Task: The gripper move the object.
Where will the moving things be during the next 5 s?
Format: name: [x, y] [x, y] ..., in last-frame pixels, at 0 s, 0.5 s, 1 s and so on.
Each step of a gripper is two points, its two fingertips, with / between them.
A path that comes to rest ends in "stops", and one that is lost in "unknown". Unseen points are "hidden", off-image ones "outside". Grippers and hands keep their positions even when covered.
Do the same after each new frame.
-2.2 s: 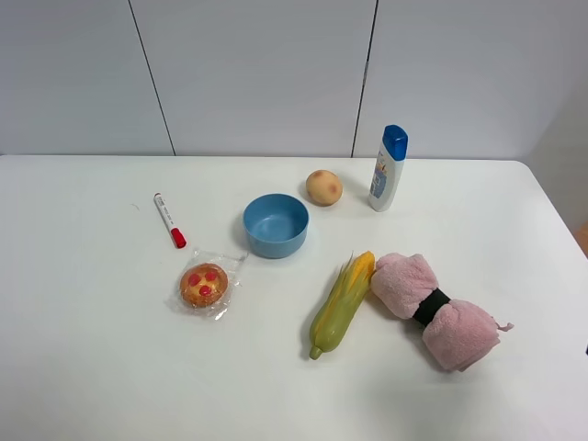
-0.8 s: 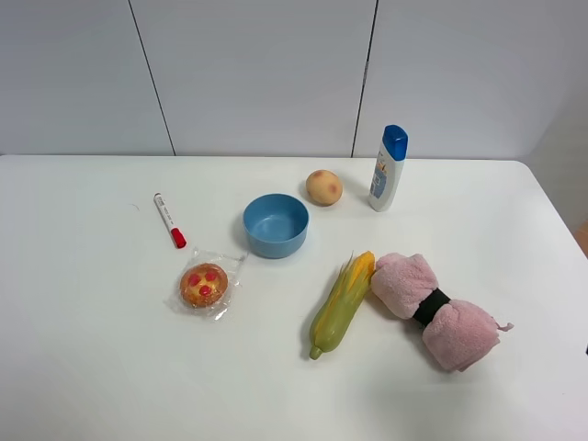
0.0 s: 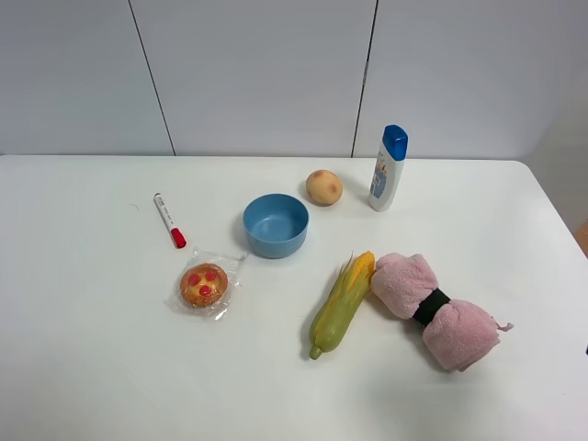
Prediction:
black robot gripper: outside outside outside outside [36, 167]/[90, 156] [89, 166]/[157, 159] [115, 173]/[177, 171] [125, 201]/[183, 201] [131, 219]/[186, 221] [138, 230]/[185, 232] [147, 229]/[176, 231]

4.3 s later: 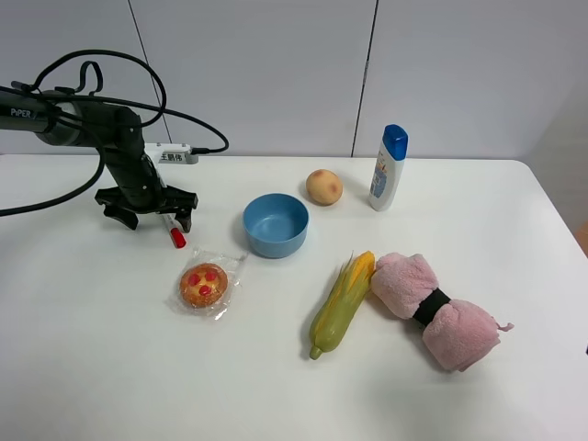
white marker with red cap: [170, 220] [167, 222] [163, 224] [159, 210] [175, 182] [205, 153] [218, 172] [223, 174] [228, 175] [230, 172] [231, 159]
black robot gripper: [134, 230]/[188, 232] [144, 229]/[179, 232] [153, 229]/[170, 231] [152, 214]/[165, 217] [169, 183]/[179, 189] [199, 152]/[206, 161] [212, 169]/[214, 179] [219, 171]/[221, 181] [222, 170]/[224, 183] [221, 168]/[225, 187] [219, 165]/[226, 191]

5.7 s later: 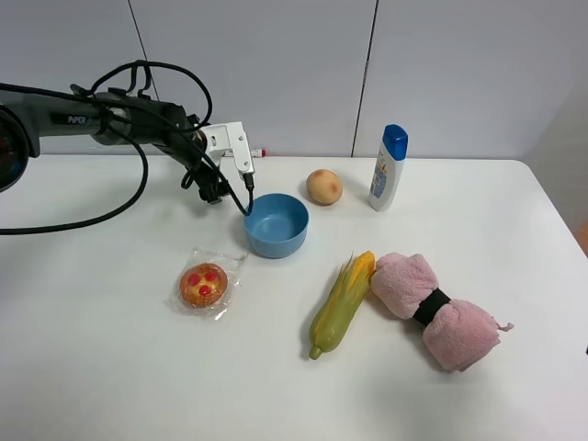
black robot gripper: [215, 160]/[228, 190] [181, 146]/[201, 174] [133, 134]/[163, 156] [83, 154]/[114, 169] [32, 183]/[61, 192] [0, 202]/[28, 208] outside outside outside outside outside

